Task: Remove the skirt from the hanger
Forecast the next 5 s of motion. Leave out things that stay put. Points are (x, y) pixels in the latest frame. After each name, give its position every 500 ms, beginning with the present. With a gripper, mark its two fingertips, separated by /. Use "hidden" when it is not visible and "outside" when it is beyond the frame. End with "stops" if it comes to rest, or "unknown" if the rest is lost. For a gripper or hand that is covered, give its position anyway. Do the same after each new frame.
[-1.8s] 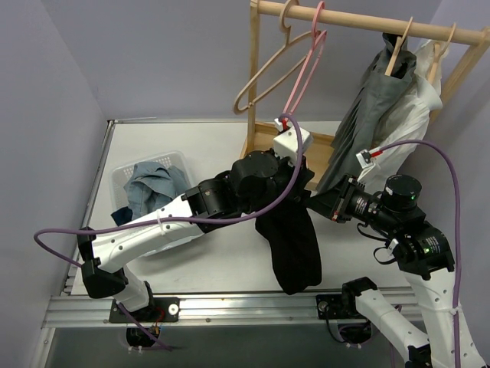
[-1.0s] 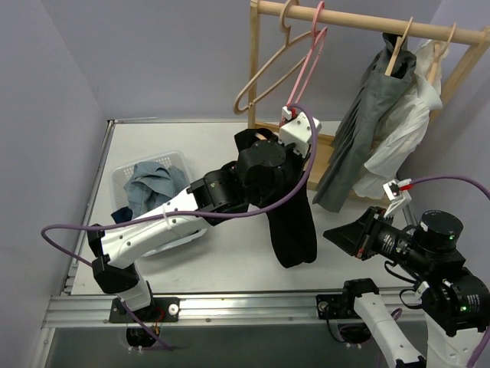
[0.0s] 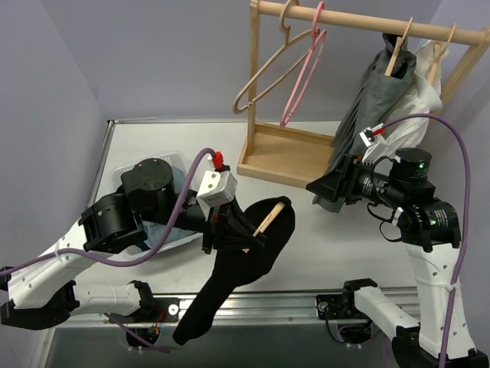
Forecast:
black skirt: (238, 259) (240, 263) (242, 266) (241, 265) (235, 260) (234, 250) (237, 244) (238, 246) (239, 250) (238, 257) (233, 266)
wide beige hanger: (254, 238) (257, 239) (259, 241) (258, 239) (253, 234) (250, 224) (250, 217) (251, 218) (253, 218) (258, 217) (261, 220)
robot's left gripper: (265, 240)/(265, 244) (279, 231)/(279, 234) (280, 229)/(280, 232) (279, 226)/(279, 229) (270, 221)/(270, 224) (257, 216)/(257, 219) (269, 199)/(269, 201) (270, 200)/(270, 202) (268, 203)/(268, 205) (271, 211)/(271, 213) (267, 221)/(265, 223)
robot's right gripper: (308, 183)/(316, 183) (294, 203)/(304, 199) (294, 203)/(303, 202) (296, 203)/(296, 203) (295, 209)/(295, 209) (295, 203)/(305, 204) (290, 186)/(304, 187) (274, 193)/(287, 193) (278, 188)/(282, 189) (274, 188)/(274, 188) (276, 194)/(276, 194)

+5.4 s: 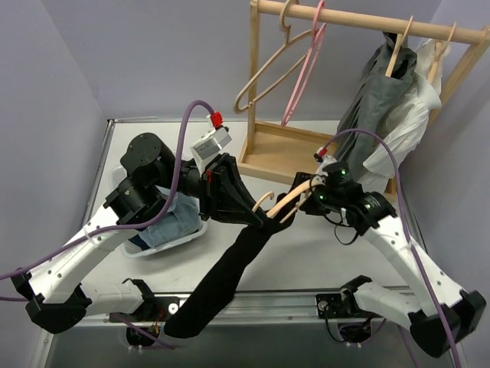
black skirt: (224, 276) (235, 265) (214, 269) (213, 256) (218, 242) (228, 237) (239, 237) (250, 241) (253, 240) (254, 237) (258, 232)
wide beige hanger: (263, 225) (285, 220) (265, 220) (263, 209) (264, 196) (274, 195) (282, 196) (288, 198) (293, 196) (297, 193) (302, 187)
robot's left gripper: (265, 219)/(263, 222) (265, 194)/(265, 196) (250, 194)/(251, 195) (239, 176)/(240, 177) (243, 160)/(244, 161) (259, 160)/(260, 161) (270, 163)/(271, 163) (282, 166)/(283, 168) (242, 171)/(253, 197) (229, 210)/(243, 231) (234, 236)/(239, 243)
robot's right gripper: (283, 203)/(297, 206) (310, 215)/(336, 221) (309, 211)/(336, 221) (310, 211)/(336, 223) (317, 214)/(342, 227) (302, 182)/(316, 194) (290, 159)/(297, 174) (294, 161)/(294, 163) (295, 164)/(295, 167) (306, 159)/(305, 162) (315, 154)/(315, 156)

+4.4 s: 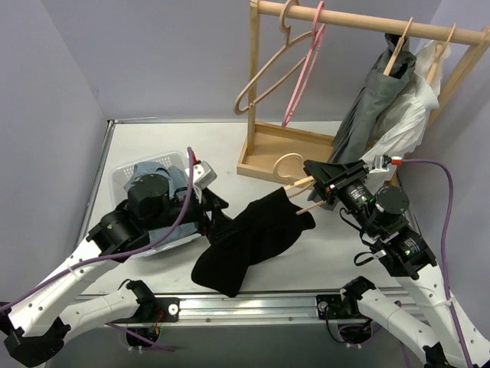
black skirt: (253, 238) (258, 233) (197, 207) (164, 182) (153, 179) (167, 195) (170, 196) (173, 197) stops
wide beige hanger: (296, 194) (301, 188) (320, 197) (332, 201) (334, 202) (329, 204) (327, 204) (325, 204) (327, 206) (333, 209) (334, 211)
robot's left gripper: (229, 204)/(243, 225) (232, 232)/(241, 246) (197, 191)/(197, 191) (144, 142)/(145, 142) (116, 146)/(116, 146) (154, 179)/(154, 179) (156, 190)/(168, 179) (126, 175)/(148, 162) (190, 180)/(190, 180) (193, 211)/(193, 211) (169, 196)/(191, 186)
robot's right gripper: (304, 161)/(304, 163) (312, 154)/(312, 156) (349, 152)/(349, 154) (353, 157)/(354, 160) (352, 158)/(353, 160) (341, 159)/(342, 161) (333, 160)/(334, 162) (333, 161)/(334, 163) (335, 162)/(336, 164) (345, 168)/(346, 170) (343, 170)/(344, 172)

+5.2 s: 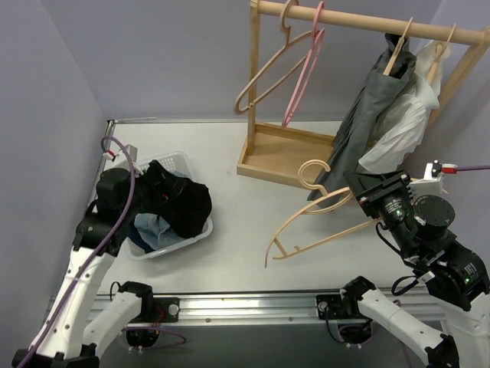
wide beige hanger: (334, 212) (334, 208) (333, 205) (327, 188) (312, 145) (307, 114) (307, 93) (322, 86) (329, 91) (323, 91) (327, 90)
robot's left gripper: (163, 189)/(185, 180) (235, 176)/(247, 195) (260, 211)/(260, 242) (280, 238)/(281, 245) (249, 209)/(252, 217) (260, 173)/(266, 179) (286, 136)/(293, 140) (302, 129)/(309, 132) (297, 147)/(303, 150) (288, 147)/(295, 151) (293, 145)/(300, 149)
robot's right gripper: (342, 170)/(343, 172) (344, 165)/(345, 167) (344, 163)/(345, 165) (347, 156)/(348, 158) (378, 164)/(379, 182) (401, 178)/(399, 195) (391, 176)/(391, 194) (367, 165)/(371, 181) (304, 126)/(309, 129) (296, 113)/(300, 115) (291, 111)/(292, 111)

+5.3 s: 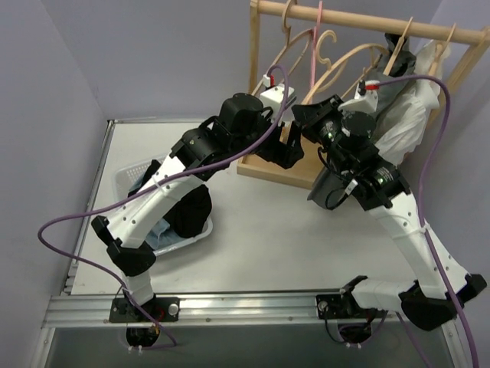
wide beige hanger: (332, 88) (331, 84) (331, 76) (340, 68) (336, 66) (330, 72) (335, 76) (338, 78) (330, 75) (334, 75) (337, 77)
robot's left gripper: (279, 140)/(304, 154) (239, 141)/(265, 159) (237, 149)/(263, 167) (236, 157)/(261, 175) (240, 168)/(263, 187) (252, 175)/(274, 196) (262, 182)/(284, 204) (264, 185)/(285, 206) (263, 185)/(284, 207) (259, 188)/(280, 210) (257, 188)/(278, 210)
robot's right gripper: (294, 107)/(294, 107) (305, 94)/(305, 94) (305, 92)/(305, 92) (321, 76)/(322, 76) (320, 72)/(320, 72) (314, 77)/(326, 91) (344, 72)/(359, 85) (370, 102)/(391, 116) (377, 109)/(401, 121) (373, 93)/(392, 101) (377, 89)/(390, 95)

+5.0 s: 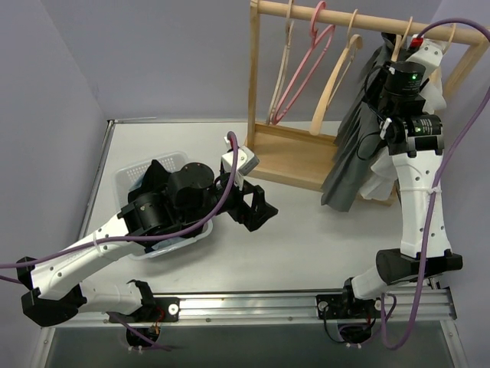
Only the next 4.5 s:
grey pleated skirt: (365, 123) (364, 123) (361, 125) (361, 132) (355, 129) (360, 134) (360, 137) (359, 130) (362, 130) (367, 134)
beige hanger: (395, 55) (400, 57) (398, 59) (387, 59) (380, 58) (382, 60) (383, 64) (380, 56) (385, 57) (392, 63)
robot's left gripper: (257, 188)/(278, 210) (258, 187)/(279, 209) (258, 187)/(279, 208) (259, 187)/(280, 208) (259, 185)/(280, 207) (262, 186)/(282, 209) (265, 189)/(286, 212) (265, 190)/(285, 213) (268, 190)/(288, 214) (294, 196)/(314, 226)
robot's right gripper: (377, 88)/(390, 94) (376, 89)/(379, 91) (376, 86)/(378, 88) (371, 79)/(373, 81) (369, 79)/(371, 81) (371, 84)/(373, 85) (371, 88)/(373, 89) (370, 72)/(372, 73) (375, 75)/(377, 76) (378, 104)/(380, 105)

